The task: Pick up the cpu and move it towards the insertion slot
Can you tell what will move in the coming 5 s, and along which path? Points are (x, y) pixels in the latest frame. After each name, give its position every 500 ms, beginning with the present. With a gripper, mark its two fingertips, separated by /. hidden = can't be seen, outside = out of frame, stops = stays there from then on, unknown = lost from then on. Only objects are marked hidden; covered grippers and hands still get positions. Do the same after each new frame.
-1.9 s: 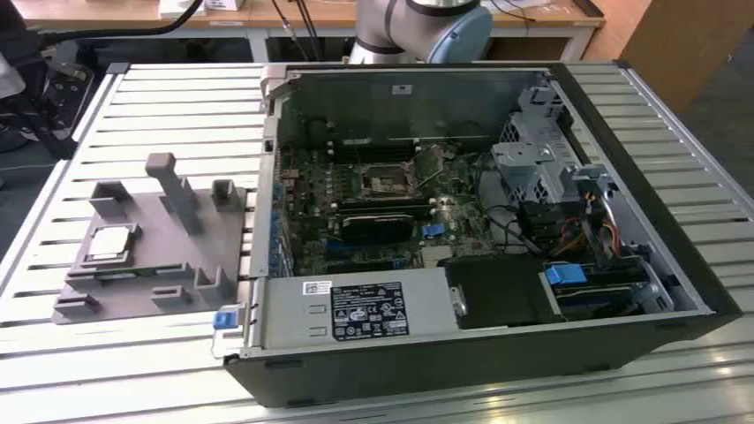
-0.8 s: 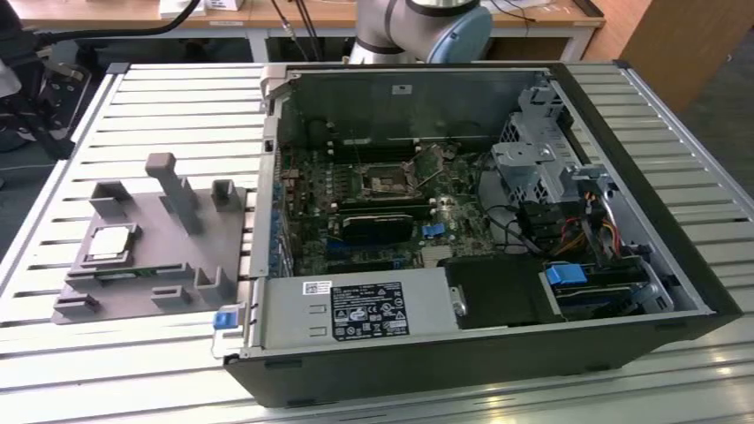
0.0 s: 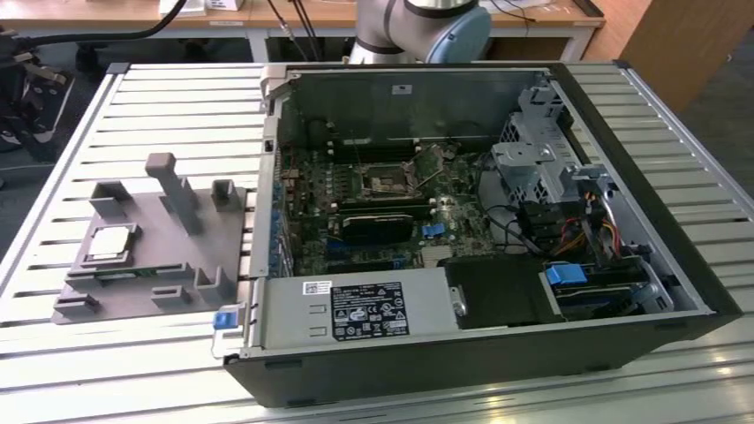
gripper: (53, 170)/(52, 170) (49, 173)/(47, 173) (59, 174)/(39, 175) (71, 175)/(29, 178) (78, 179)/(28, 182) (81, 182)/(31, 185) (82, 184)/(33, 187) (84, 185)/(35, 188) stops

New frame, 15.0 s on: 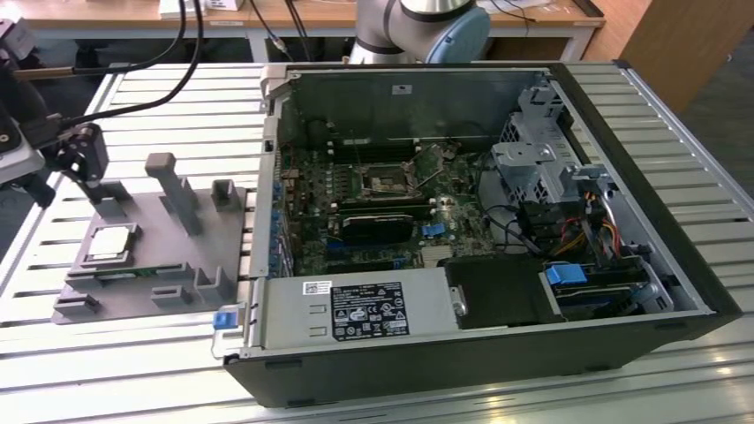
gripper: (100, 209)/(55, 212) (100, 211)/(55, 214) (102, 214)/(57, 217) (103, 215)/(59, 219) (104, 217)/(60, 220) (105, 218)/(61, 222) (106, 219)/(62, 223) (107, 220)/(63, 223) stops

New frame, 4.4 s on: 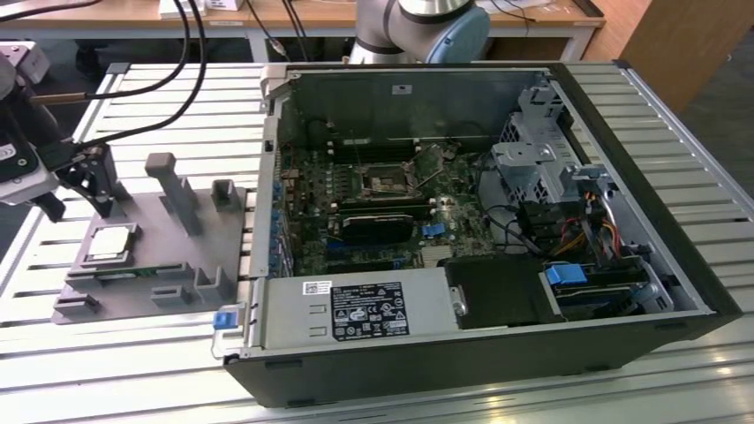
gripper: (109, 222)/(66, 226) (110, 224)/(67, 227) (111, 225)/(68, 228) (112, 226)/(69, 230) (113, 228)/(71, 231) (114, 229)/(72, 232) (115, 231)/(74, 234) (116, 232)/(75, 235) (118, 234)/(76, 237) stops

